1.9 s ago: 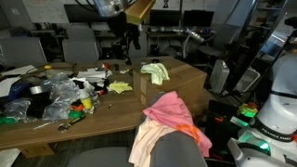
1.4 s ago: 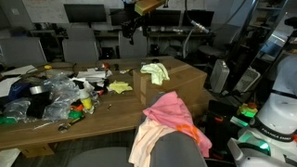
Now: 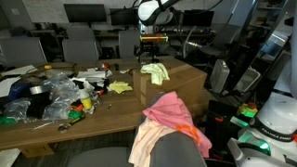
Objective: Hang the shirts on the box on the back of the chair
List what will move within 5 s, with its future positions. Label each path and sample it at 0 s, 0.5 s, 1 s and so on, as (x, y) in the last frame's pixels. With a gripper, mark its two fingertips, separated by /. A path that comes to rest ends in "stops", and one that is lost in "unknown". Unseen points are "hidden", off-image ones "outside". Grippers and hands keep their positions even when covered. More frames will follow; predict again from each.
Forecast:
pale yellow-green cloth: (156, 72) (156, 72) (156, 72) (156, 72) (156, 72) (156, 72) (156, 72) (156, 72) (156, 70) (155, 68) (155, 65)
gripper: (153, 61)/(140, 62) (157, 65)/(145, 67) (161, 66)/(149, 68) (161, 68)/(149, 70) (160, 71)/(148, 73) (161, 73)/(149, 75) (160, 74)/(153, 76) (157, 75)/(156, 75) (155, 70)/(154, 71) (155, 62)/(155, 63) (158, 55)/(157, 55)

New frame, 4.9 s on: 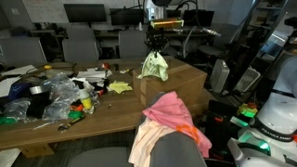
pale yellow-green cloth: (155, 66) (157, 61) (159, 59) (168, 63) (177, 67) (178, 75) (177, 84) (173, 92) (172, 95) (172, 96) (176, 111)
gripper: (157, 57)/(157, 57) (161, 50)/(160, 51) (164, 47)/(163, 47) (175, 47)/(174, 48) (183, 51)/(184, 51) (185, 57)/(185, 57) (184, 66)/(184, 67) (179, 77)/(180, 78) (179, 83)/(179, 83) (179, 83)/(179, 84) (178, 80)/(179, 87)

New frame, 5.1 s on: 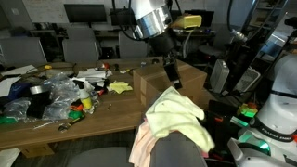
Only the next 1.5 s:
gripper: (178, 78)/(179, 87) (176, 72)/(177, 84) (174, 42)/(170, 50) (190, 22)/(182, 25)

